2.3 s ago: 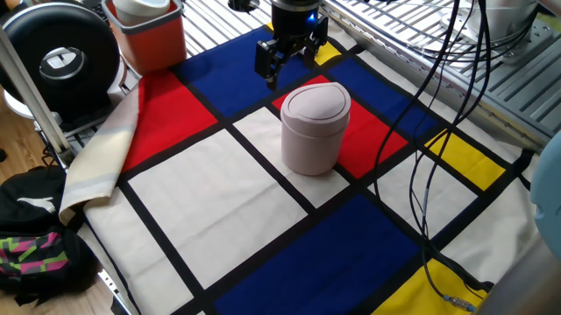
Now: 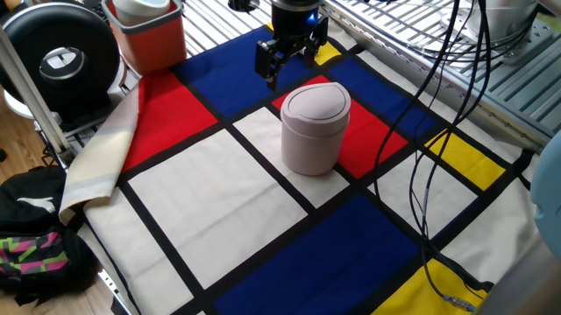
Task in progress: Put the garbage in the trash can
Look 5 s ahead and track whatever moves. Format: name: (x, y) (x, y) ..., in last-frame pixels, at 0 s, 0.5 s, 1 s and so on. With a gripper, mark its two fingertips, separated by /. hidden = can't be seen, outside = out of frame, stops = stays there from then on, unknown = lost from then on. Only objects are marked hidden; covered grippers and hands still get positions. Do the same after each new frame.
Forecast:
gripper: (273, 89)/(306, 70) (273, 89)/(306, 70) (273, 89)/(306, 70) (291, 85)/(291, 85) (296, 90)/(297, 90) (297, 91)/(297, 91) (291, 88)/(292, 88) (278, 86)/(278, 86) (272, 85)/(272, 85) (268, 87)/(269, 86) (268, 88)/(268, 87)

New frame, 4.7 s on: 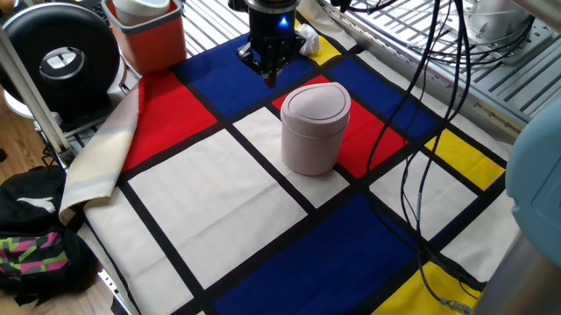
gripper: (268, 87)/(269, 87) (265, 88)/(265, 87) (264, 89)/(264, 88) (262, 87)/(263, 87) (261, 80)/(261, 79) (257, 77)/(258, 77) (248, 82)/(248, 82) (236, 87)/(237, 87) (233, 91)/(233, 91) (232, 92)/(232, 92) (226, 90)/(227, 90)

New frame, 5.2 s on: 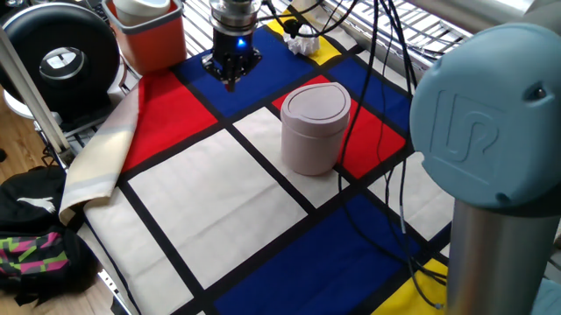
gripper: (225, 89)/(225, 89) (224, 89)/(224, 89) (218, 91)/(219, 91) (218, 92)/(218, 92) (217, 92)/(218, 91) (223, 88)/(223, 88) (222, 83)/(222, 82) (224, 83)/(224, 83) (240, 72)/(241, 72) (264, 61)/(264, 61) (277, 59)/(278, 59)

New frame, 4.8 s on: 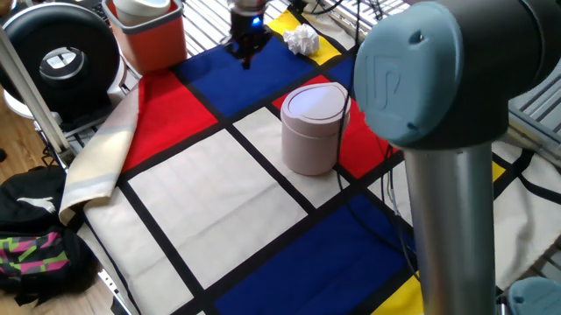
gripper: (268, 60)/(268, 60) (278, 60)/(279, 59) (280, 58)/(280, 58) (278, 54)/(278, 54) (280, 53)/(281, 53) (289, 43)/(290, 43) (296, 36)/(301, 34) (301, 35)/(312, 30) (306, 37)/(320, 28) stops

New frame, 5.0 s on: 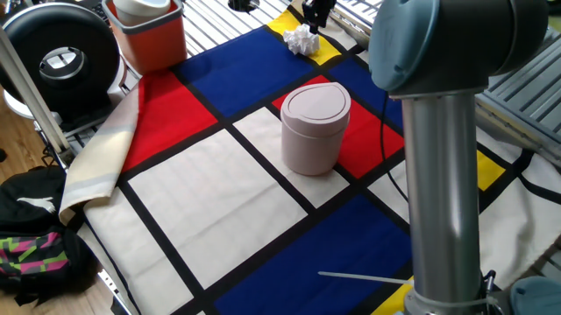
crumpled white paper: (302, 40) (302, 40) (302, 40) (302, 40) (302, 40) (302, 41) (302, 41) (302, 41) (302, 35) (303, 32) (318, 25)
gripper: (309, 37)/(324, 27) (305, 37)/(318, 27) (297, 35)/(310, 25) (291, 36)/(303, 26) (291, 38)/(302, 28) (291, 40)/(301, 30) (290, 43)/(300, 33) (289, 44)/(296, 37) (293, 38)/(293, 38) (295, 33)/(295, 33) (305, 25)/(305, 25)

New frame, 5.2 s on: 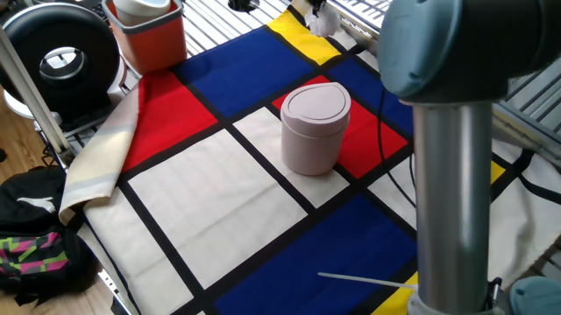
crumpled white paper: (323, 22) (326, 23) (326, 23) (328, 27) (330, 33) (327, 36) (323, 39) (321, 50) (318, 67) stops
gripper: (316, 20)/(317, 20) (323, 21)/(323, 21) (324, 28)/(324, 28) (323, 33)/(324, 33) (319, 35)/(319, 34) (316, 37)/(316, 37) (318, 44)/(319, 44) (315, 52)/(315, 52) (312, 58)/(312, 57) (308, 67)/(309, 67) (306, 72)/(307, 72)

